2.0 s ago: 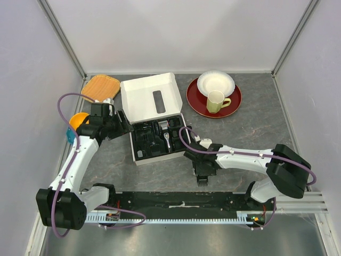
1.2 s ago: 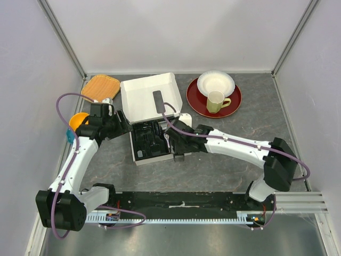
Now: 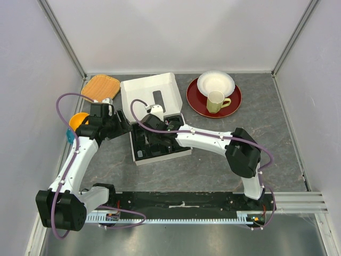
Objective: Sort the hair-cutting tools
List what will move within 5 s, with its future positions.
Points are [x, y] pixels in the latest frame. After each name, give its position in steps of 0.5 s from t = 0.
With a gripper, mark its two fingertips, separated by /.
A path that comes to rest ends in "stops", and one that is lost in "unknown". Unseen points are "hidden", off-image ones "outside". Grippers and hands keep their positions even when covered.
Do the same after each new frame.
robot's right gripper: [149, 137]/[158, 135] [150, 140]/[159, 138] [150, 143]/[159, 141] [150, 144]/[160, 141] [150, 144]/[161, 141] [153, 144]/[156, 143] [153, 146]/[155, 145] [150, 136]/[158, 134] [186, 124]/[200, 125] [194, 129]/[206, 130] [188, 136]/[198, 136]

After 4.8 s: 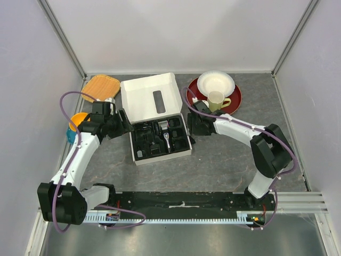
slim black clipper accessory: [191, 135] [192, 135] [193, 135] hidden [150, 131] stops
robot's left gripper: [122, 133]/[133, 128] [122, 132]/[133, 127] [122, 132]/[133, 127] [120, 131]/[131, 127] [113, 130]/[125, 125] [109, 129]/[121, 123] [109, 129]/[121, 123] [109, 129]/[121, 123] [108, 130]/[120, 124] [103, 127]/[115, 120] [98, 116]/[103, 111]
robot's right gripper: [189, 134]/[200, 134] [188, 138]/[196, 138] [193, 138]/[193, 138] [191, 123]/[191, 123] [155, 126]/[155, 126] [146, 133]/[146, 133] [147, 135]/[149, 133] [145, 134]/[150, 130] [154, 118]/[160, 115] [199, 114]/[206, 115] [198, 110]/[200, 110]

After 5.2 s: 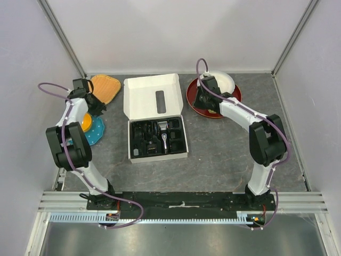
white hair clipper box with hinged lid: [156, 118] [156, 118] [155, 118] [155, 117] [155, 113] [155, 117] [154, 128] [153, 132] [152, 132] [152, 133] [152, 136]
robot's left gripper: [103, 113]/[105, 110] [112, 108]/[113, 107] [122, 106]/[123, 106] [128, 104]/[129, 103] [128, 96]/[129, 95] [130, 98]/[131, 97] [132, 98]/[132, 97] [127, 105]/[129, 103] [120, 117]/[122, 115] [121, 121]/[123, 120] [123, 122]/[123, 122]
robot's right gripper: [193, 105]/[194, 105] [186, 94]/[187, 94] [181, 98]/[182, 98] [178, 100]/[179, 100] [182, 98]/[183, 98] [183, 102]/[184, 102] [181, 105]/[182, 105] [185, 113]/[186, 113] [189, 118]/[189, 118] [182, 122]/[182, 122] [182, 124]/[182, 124]

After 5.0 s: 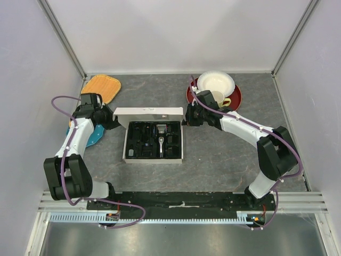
white hair clipper box with hinged lid: [152, 135] [152, 139] [152, 139] [153, 141] [153, 142] [153, 142] [156, 136] [158, 130] [159, 130] [159, 131] [160, 132]
robot's left gripper: [123, 122]/[123, 122] [123, 125]/[123, 125] [119, 111]/[120, 110] [127, 126]/[128, 125] [123, 134]/[132, 128] [126, 137]/[136, 129] [129, 128]/[138, 121] [122, 127]/[132, 120] [128, 144]/[138, 138] [131, 146]/[140, 141] [132, 147]/[138, 144]
robot's right gripper: [182, 124]/[182, 124] [184, 123]/[185, 123] [173, 110]/[175, 109] [172, 125]/[175, 124] [173, 124]/[186, 124] [170, 131]/[184, 133] [170, 114]/[182, 116] [176, 104]/[192, 105] [179, 127]/[193, 126] [177, 134]/[187, 134] [180, 138]/[188, 139]

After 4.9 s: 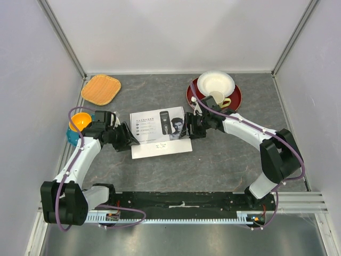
robot's left gripper: [132, 147]/[139, 143] [134, 148]/[138, 145] [131, 151]/[137, 147] [130, 152]/[135, 149] [129, 152]/[134, 150] [130, 152]/[136, 149] [132, 150]/[136, 148] [129, 151]/[135, 148] [132, 153]/[135, 151] stops
robot's right gripper: [180, 138]/[188, 139] [181, 139]/[189, 140] [184, 141]/[193, 141] [186, 146]/[191, 146] stops

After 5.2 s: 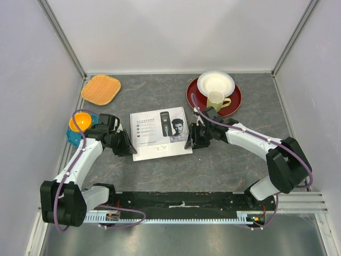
white hair clipper box with hinged lid: [161, 134] [161, 134] [160, 134] [160, 134] [160, 134] [159, 133] [157, 132] [155, 135] [157, 139] [165, 142] [165, 142]
robot's left gripper: [133, 154]/[136, 152] [133, 153]/[137, 151] [133, 154]/[137, 152] [129, 144]/[134, 141] [140, 108]/[145, 105] [148, 109]/[153, 106] [148, 112]/[150, 111] [141, 119]/[143, 118] [135, 133]/[137, 131] [140, 152]/[143, 150] [140, 150]/[143, 149]
robot's right gripper: [186, 148]/[192, 148] [185, 149]/[193, 149] [188, 149]/[193, 149] [187, 142]/[193, 142] [171, 151]/[172, 151] [172, 151]/[172, 151] [172, 147]/[172, 147] [176, 147]/[176, 147] [177, 143]/[178, 143] [184, 121]/[186, 122] [177, 120]/[178, 120]

